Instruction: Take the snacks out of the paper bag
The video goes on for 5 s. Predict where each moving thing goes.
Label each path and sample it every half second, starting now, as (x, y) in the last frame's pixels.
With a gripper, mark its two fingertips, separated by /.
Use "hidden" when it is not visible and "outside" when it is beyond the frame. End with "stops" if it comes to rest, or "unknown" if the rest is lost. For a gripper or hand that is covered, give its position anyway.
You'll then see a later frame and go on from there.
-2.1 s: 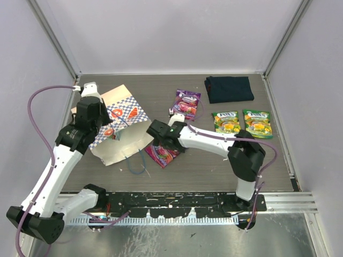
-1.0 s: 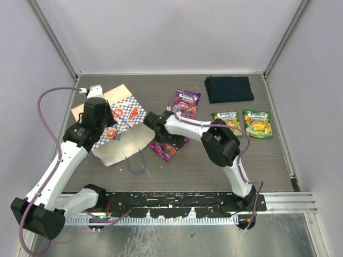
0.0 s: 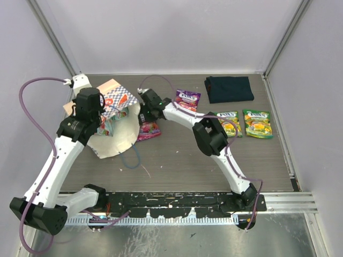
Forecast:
purple Fox's candy packet: (147, 127) (152, 114) (155, 105) stops
teal Fox's candy packet: (104, 125) (104, 125) (104, 126) (104, 126) (104, 127) hidden hidden hidden (108, 136) (128, 146) (154, 152)
robot's left gripper: (92, 104)/(92, 104) (91, 103)/(91, 102) (96, 102)/(96, 102) (100, 105)/(100, 105) (105, 113)/(106, 113) (114, 116)/(115, 116) (116, 116)/(117, 116) (116, 116)/(117, 116) (115, 115)/(115, 115) (110, 114)/(111, 114) (113, 113)/(113, 113)
robot's right gripper: (139, 123)/(154, 118) (150, 104)/(165, 100) (158, 80)/(175, 80) (138, 154)/(152, 151) (117, 138)/(129, 135) (115, 133)/(126, 132) (108, 133)/(118, 132) (102, 130)/(112, 130) (113, 139)/(114, 139) (134, 150)/(135, 150) (167, 155)/(179, 156)

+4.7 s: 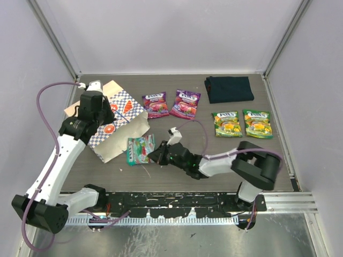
blue checkered paper bag: (109, 122) (109, 122) (109, 122) (109, 123) (109, 123) (109, 123) (109, 123) (109, 123) (104, 124) (99, 125) (94, 125)
teal Fox's candy packet: (141, 149) (166, 155) (164, 155) (168, 148) (182, 140) (192, 142) stops
robot's left gripper: (112, 114)/(113, 114) (115, 118)/(115, 118) (120, 119)/(120, 119) (120, 118)/(121, 118) (121, 118)/(121, 118) (121, 118)/(122, 118) (121, 117)/(122, 117) (117, 117)/(117, 117) (100, 129)/(101, 128) (92, 136)/(92, 136) (100, 134)/(100, 133)
robot's right gripper: (149, 154)/(150, 154) (182, 151)/(200, 152) (164, 159)/(177, 146) (163, 158)/(177, 147) (179, 137)/(196, 141) (186, 139)/(202, 146) (173, 137)/(192, 142) (142, 148)/(156, 149) (123, 136)/(137, 134) (119, 142)/(130, 135) (129, 149)/(139, 146)

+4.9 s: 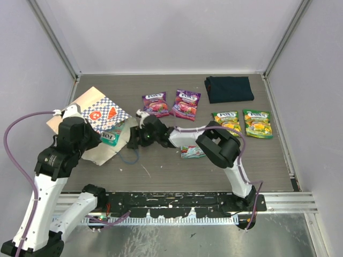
teal Fox's candy packet: (112, 132) (111, 133) (110, 133) (109, 132) (107, 135) (113, 155) (128, 168) (138, 168) (138, 168) (141, 169) (149, 170)
robot's left gripper: (98, 134)/(99, 134) (104, 127)/(104, 127) (104, 127)/(104, 126) (104, 127)/(104, 126) (103, 126)/(104, 126) (99, 126)/(100, 126) (96, 126)/(97, 125) (93, 125)/(94, 125) (93, 126)/(94, 125) stops
robot's right gripper: (127, 147)/(137, 143) (110, 145)/(120, 145) (113, 140)/(121, 144) (110, 135)/(118, 140) (109, 141)/(109, 142) (119, 157)/(119, 157) (146, 169)/(147, 169) (149, 153)/(162, 146) (130, 163)/(149, 162) (124, 158)/(141, 164) (135, 166)/(154, 165)

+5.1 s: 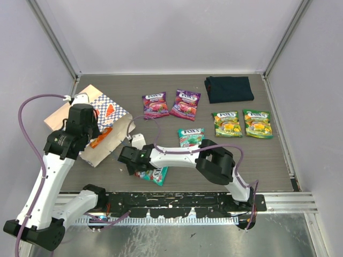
teal Fox's candy packet: (150, 170) (152, 170) (156, 169) (152, 166) (150, 165) (152, 163) (155, 160) (156, 159) (157, 154) (159, 151) (158, 149)
robot's right gripper: (137, 169)/(154, 163) (142, 182)/(148, 164) (140, 158)/(157, 147) (145, 168)/(162, 161) (142, 171)/(154, 157) (149, 152)/(163, 140) (150, 162)/(165, 160) (152, 164)/(166, 163) (155, 155)/(169, 149) (154, 162)/(167, 158) (155, 168)/(168, 165)

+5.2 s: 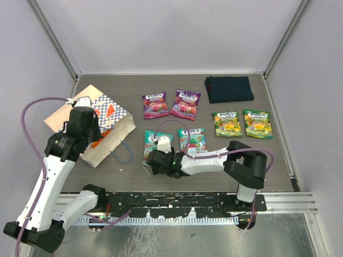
blue checkered paper bag: (91, 126) (91, 126) (91, 125) (91, 125) (89, 125) (89, 124) (100, 135) (86, 126) (89, 131) stops
teal Fox's candy packet: (158, 148) (160, 146) (160, 146) (161, 143) (159, 140) stops
orange Fox's candy packet: (96, 134) (96, 134) (96, 134) (96, 134) (95, 133) (94, 132) (104, 144) (94, 138) (99, 143) stops
robot's left gripper: (96, 132)/(97, 131) (97, 131)/(98, 131) (95, 129)/(96, 129) (92, 129)/(93, 129) (90, 128)/(91, 128) (90, 127)/(91, 127) (91, 130)/(92, 130) (87, 118)/(88, 118) (90, 132)/(90, 132) (87, 130)/(88, 130) (89, 128)/(89, 128)
robot's right gripper: (156, 166)/(169, 162) (149, 151)/(167, 146) (123, 158)/(140, 151) (122, 150)/(135, 152) (116, 136)/(126, 142) (119, 138)/(120, 139) (129, 147)/(129, 148) (116, 139)/(116, 139) (114, 140)/(121, 143) (120, 147)/(131, 148) (107, 150)/(116, 152)

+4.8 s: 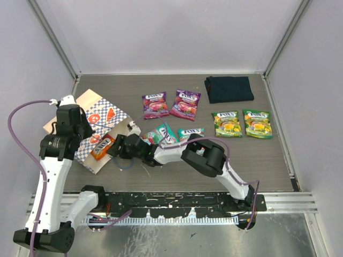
orange Fox's candy packet: (99, 143) (99, 143) (99, 143) (99, 143) (97, 143) (107, 151) (126, 154) (152, 152) (164, 151) stops
robot's left gripper: (88, 128)/(88, 128) (91, 129)/(91, 128) (91, 129)/(91, 128) (90, 129)/(91, 129) (90, 129)/(91, 129) (90, 129)/(91, 129) (89, 129)/(90, 129) (89, 130)/(90, 129) (91, 129)/(92, 129) (98, 125)/(99, 125) (104, 128)/(105, 128)
robot's right gripper: (107, 151)/(117, 152) (105, 148)/(113, 150) (116, 151)/(125, 154) (106, 147)/(115, 150) (103, 147)/(110, 149) (115, 152)/(115, 152) (151, 157)/(151, 157) (173, 147)/(180, 146) (141, 138)/(153, 137) (107, 143)/(116, 145) (93, 136)/(100, 142)

